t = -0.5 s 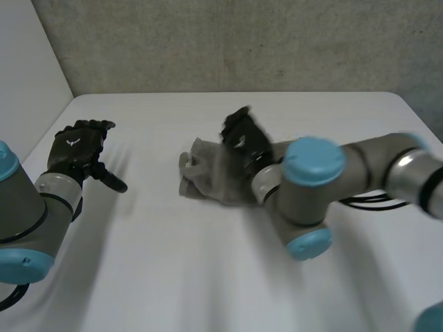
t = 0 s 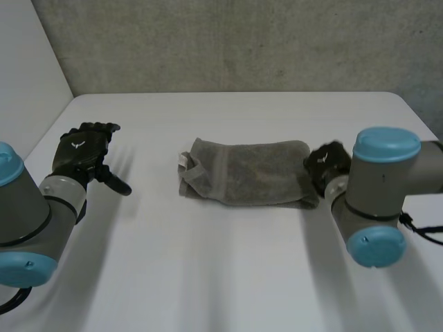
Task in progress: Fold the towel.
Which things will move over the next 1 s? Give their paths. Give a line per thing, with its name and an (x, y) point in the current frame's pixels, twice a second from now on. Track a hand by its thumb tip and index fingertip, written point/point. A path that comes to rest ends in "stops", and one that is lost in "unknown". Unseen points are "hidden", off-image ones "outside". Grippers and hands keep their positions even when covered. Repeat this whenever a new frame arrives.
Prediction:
gray towel: (248, 172) (248, 172) (258, 172)
right hand: (312, 178)/(305, 163) (294, 173)/(284, 144) (320, 174)/(316, 154)

